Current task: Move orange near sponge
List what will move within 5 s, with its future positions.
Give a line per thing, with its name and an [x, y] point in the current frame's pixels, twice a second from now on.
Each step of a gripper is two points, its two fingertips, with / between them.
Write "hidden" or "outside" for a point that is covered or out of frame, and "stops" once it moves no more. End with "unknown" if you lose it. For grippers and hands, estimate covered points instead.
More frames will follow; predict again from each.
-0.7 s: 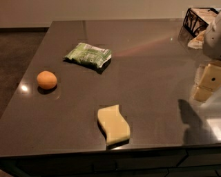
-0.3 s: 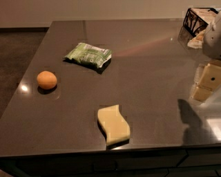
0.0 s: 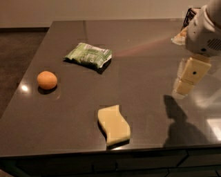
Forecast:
orange: [47, 80] [47, 80] [47, 80] [47, 80] [47, 80] [47, 80] [47, 80] [47, 80] [47, 79] [51, 77] [65, 74]
robot gripper: [174, 87]/[177, 98] [146, 80]/[149, 90] [120, 78]/[122, 89] [95, 80]/[96, 91] [70, 81]/[70, 94] [55, 81]/[54, 96] [47, 82]/[45, 97] [44, 82]/[42, 97] [45, 81]/[43, 93] [49, 78]/[48, 87] [62, 75]/[63, 86]

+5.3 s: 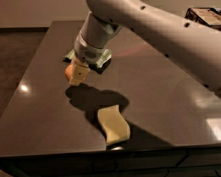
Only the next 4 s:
orange: [76, 74] [92, 76] [102, 82] [109, 87] [110, 92] [110, 95] [110, 95] [109, 94] [107, 92]
robot gripper: [72, 74]/[74, 85] [86, 74]/[92, 88] [95, 77]/[106, 93] [100, 81]/[115, 98] [99, 85]/[117, 102] [98, 89]/[119, 104] [97, 91]/[119, 104] [95, 89]/[119, 105] [87, 82]/[121, 106]

